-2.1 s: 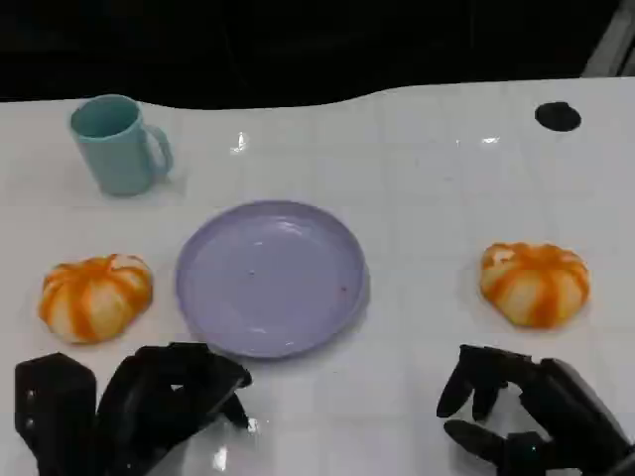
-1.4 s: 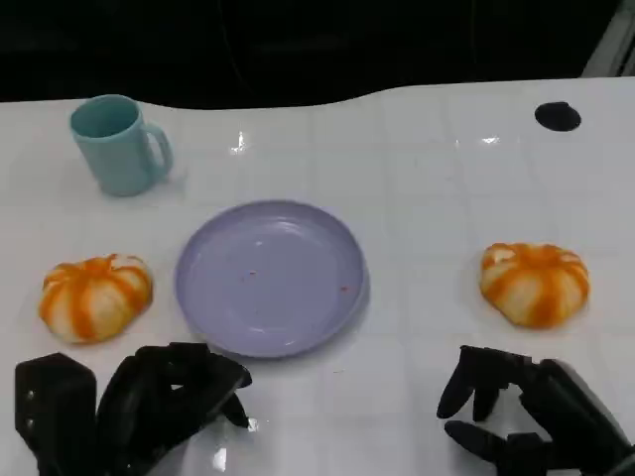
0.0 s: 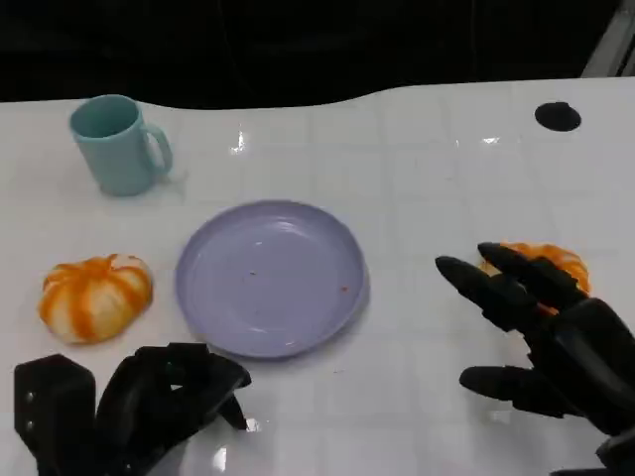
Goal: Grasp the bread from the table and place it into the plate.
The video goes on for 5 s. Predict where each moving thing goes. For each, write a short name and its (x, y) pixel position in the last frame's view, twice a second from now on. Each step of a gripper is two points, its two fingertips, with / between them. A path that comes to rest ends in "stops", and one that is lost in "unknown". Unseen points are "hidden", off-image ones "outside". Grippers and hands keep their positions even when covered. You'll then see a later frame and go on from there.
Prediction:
orange striped bread: (535, 285) (535, 285) (535, 285) (535, 285) (535, 285) (534, 283) (534, 281) (531, 275) (483, 266) (416, 254) (367, 250)
right gripper: (461, 378)/(438, 261) (501, 356)/(472, 229) (520, 339)/(494, 214) (519, 339)/(493, 221) (509, 330)/(485, 221) (513, 332)/(489, 243) (512, 327)/(489, 262) (507, 320)/(489, 274) (465, 313)/(444, 270) (405, 301)/(379, 260) (359, 295)/(331, 257)

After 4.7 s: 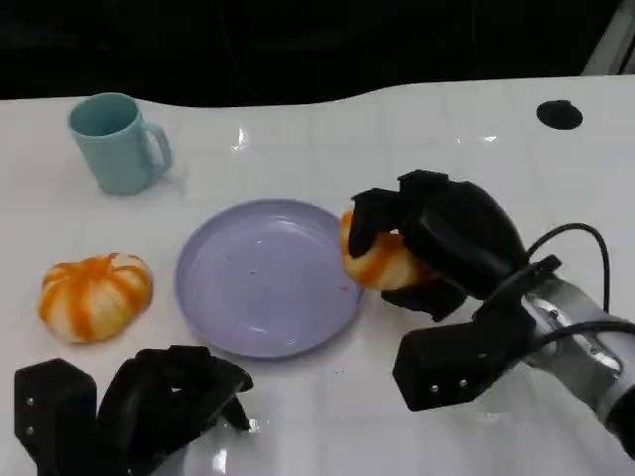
orange striped bread: (391, 248) (352, 252) (313, 256) (296, 270) (290, 277) stops
right gripper: (382, 295)/(354, 255) (343, 296)/(316, 259) (305, 297)/(278, 263) (297, 300)/(251, 239) (298, 306)/(245, 222) (316, 316)/(264, 224) (352, 340)/(312, 269) (396, 374)/(373, 338) (433, 402)/(423, 394) (438, 408)/(429, 399) (444, 414)/(435, 405)

